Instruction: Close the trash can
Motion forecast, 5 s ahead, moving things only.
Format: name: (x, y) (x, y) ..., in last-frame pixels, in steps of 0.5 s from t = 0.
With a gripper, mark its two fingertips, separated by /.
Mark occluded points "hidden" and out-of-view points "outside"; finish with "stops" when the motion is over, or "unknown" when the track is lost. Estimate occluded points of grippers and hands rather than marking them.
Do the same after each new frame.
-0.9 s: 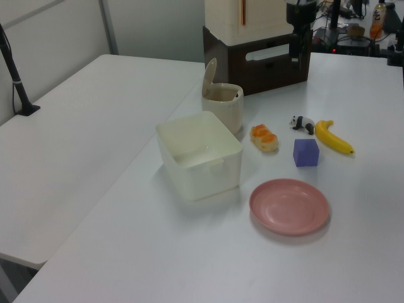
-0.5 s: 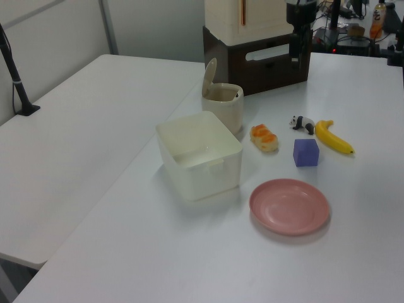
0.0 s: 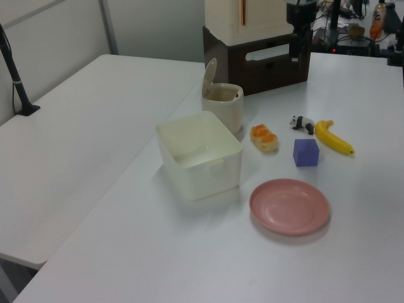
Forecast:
gripper: (302, 55)/(295, 68) (301, 57)/(296, 69) (298, 66)/(298, 66) (298, 66)/(298, 66) (282, 61)/(282, 61) (249, 51)/(249, 51) (216, 43)/(216, 43) (206, 49)/(206, 49) (206, 50)/(205, 50) (207, 56)/(207, 56) (215, 69)/(215, 70)

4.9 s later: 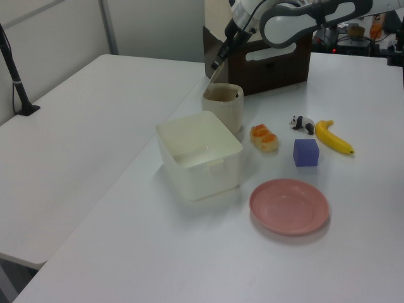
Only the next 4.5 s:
cream trash can lid: (215, 79) (219, 86) (222, 91) stops
gripper: (214, 68)/(214, 68) (225, 82)/(225, 83) (227, 95)/(226, 95) (227, 95)/(227, 95) (243, 80)/(243, 80) (269, 73)/(269, 73) (292, 63)/(291, 67) (299, 53)/(292, 64) (301, 46)/(293, 59) (302, 45)/(294, 58)

